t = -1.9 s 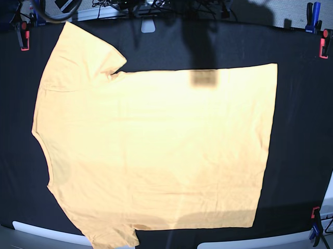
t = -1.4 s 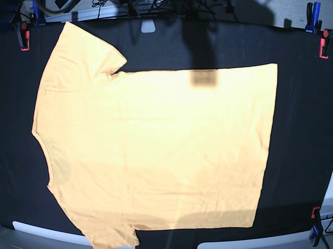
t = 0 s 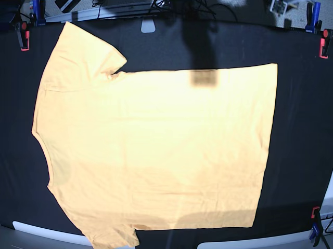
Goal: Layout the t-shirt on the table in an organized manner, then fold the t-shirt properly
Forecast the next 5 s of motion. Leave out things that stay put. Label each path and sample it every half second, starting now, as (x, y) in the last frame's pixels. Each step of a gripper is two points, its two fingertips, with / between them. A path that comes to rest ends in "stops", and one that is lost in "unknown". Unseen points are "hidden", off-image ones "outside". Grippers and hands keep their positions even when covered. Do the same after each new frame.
yellow t-shirt: (148, 142) (148, 142) (148, 142) (148, 142) (148, 142) (148, 143) (148, 143) (148, 143) (148, 143) (148, 144) (152, 131)
robot's left gripper: (276, 15)/(267, 12) (279, 60)/(271, 52) (278, 75)/(272, 66) (266, 67)/(262, 58) (272, 80)/(267, 72) (270, 78)/(270, 77) (274, 80)/(273, 80) (272, 80)/(271, 79) (271, 80)/(271, 79) (271, 80)/(270, 79) (271, 50)/(271, 50)
robot's right gripper: outside (80, 39)/(75, 42) (70, 44)/(67, 49) (69, 50)/(66, 54) (69, 50)/(66, 54) (63, 60)/(60, 64) (69, 49)/(63, 63) (56, 53)/(52, 66) (66, 66)/(63, 77) (72, 71)/(72, 72) (66, 52)/(66, 52)

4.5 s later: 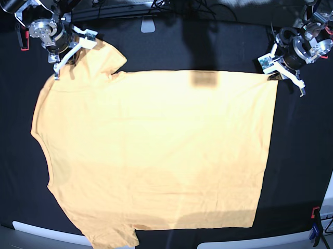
yellow t-shirt: (148, 144) (152, 131) (154, 123) (156, 120) (154, 133) (155, 141) stops
robot's left gripper: (271, 80)/(270, 79) (271, 50)/(271, 50) (267, 24)/(267, 23) (295, 62)/(295, 62) (289, 96)/(289, 96) (286, 103)/(286, 103) (286, 114)/(285, 113) (300, 117)/(290, 109) (286, 87)/(279, 75) (268, 81)/(264, 72) (275, 84)/(275, 83)
robot's right gripper: (72, 71)/(72, 72) (66, 52)/(66, 52) (54, 26)/(54, 26) (47, 67)/(47, 67) (49, 102)/(49, 102) (35, 113)/(35, 113) (39, 117)/(39, 117) (41, 120)/(31, 127) (40, 112)/(31, 120) (40, 111)/(30, 119) (46, 98)/(37, 107)

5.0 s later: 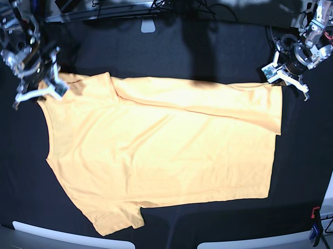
yellow t-shirt: (155, 142) (155, 142) (155, 142) (155, 142) (155, 135) (157, 117) (156, 106) stops
robot's left gripper: (275, 84)/(275, 83) (275, 84)/(275, 83) (275, 84)/(275, 83) (275, 84)/(275, 83) (274, 80)/(274, 80) (279, 52)/(279, 51) (280, 35)/(279, 34) (287, 44)/(283, 32) (312, 106)/(302, 96) (312, 151)/(302, 151) (301, 172)/(291, 176)
robot's right gripper: (46, 98)/(37, 107) (58, 64)/(45, 79) (56, 74)/(45, 89) (55, 86)/(48, 97) (41, 87)/(40, 88) (40, 58)/(39, 58) (39, 40)/(39, 40) (50, 45)/(47, 51) (55, 101)/(50, 105) (65, 152)/(59, 153) (92, 180)/(86, 181)

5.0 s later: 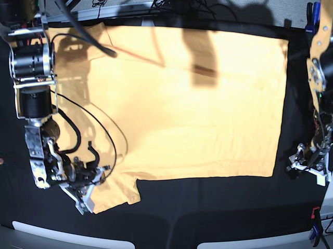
robot's left gripper: (301, 172)/(291, 176) (280, 167)/(270, 170) (270, 166)/(260, 168) (268, 166)/(268, 166) (266, 164)/(266, 165) (266, 165)/(266, 165) (267, 165)/(266, 165) (266, 165)/(266, 165) (266, 165)/(266, 165) (267, 166)/(266, 166) (262, 164)/(261, 164)
robot's right gripper: (92, 180)/(86, 181) (96, 182)/(90, 183) (96, 182)/(90, 183) (93, 190)/(88, 191) (82, 193)/(71, 194) (52, 166)/(42, 166) (54, 150)/(44, 150) (45, 161)/(36, 161) (52, 148)/(42, 148) (50, 151)/(50, 151) (42, 146)/(41, 146)

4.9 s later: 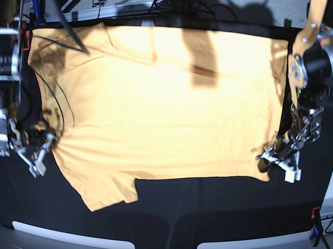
yellow t-shirt: (156, 105) (156, 99) (159, 90) (158, 86) (159, 86) (159, 86) (159, 86) (159, 86) (159, 85) (159, 81) (159, 74)
robot's left gripper: (261, 169)/(260, 169) (277, 157)/(277, 157) (295, 140)/(295, 140) (300, 121)/(300, 121) (301, 123)/(300, 123) (301, 124)/(300, 124) (301, 124)/(301, 124) (301, 124)/(301, 124) (302, 125)/(302, 125) (297, 118)/(296, 118) (292, 113)/(292, 113)
robot's right gripper: (45, 150)/(44, 150) (35, 144)/(35, 144) (22, 119)/(21, 119) (16, 111)/(15, 111) (55, 145)/(45, 147) (62, 136)/(52, 136) (77, 130)/(67, 130) (81, 125)/(74, 125) (72, 129)/(71, 129) (61, 121)/(61, 121) (30, 109)/(29, 110)

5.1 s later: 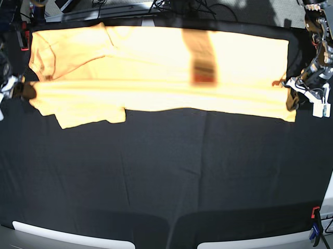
robot's left gripper: (291, 109)/(291, 109) (294, 93)/(293, 93) (297, 92)/(297, 92) (301, 92)/(288, 91) (298, 108)/(285, 107) (293, 108)/(280, 107) stops
robot's right gripper: (31, 101)/(31, 101) (46, 74)/(46, 74) (28, 77)/(28, 77) (34, 84)/(25, 85) (59, 121)/(49, 125) (58, 128)/(48, 129) (64, 121)/(55, 123) (63, 120)/(62, 120) (74, 107)/(73, 108) (90, 73)/(89, 75) (107, 58)/(106, 59)

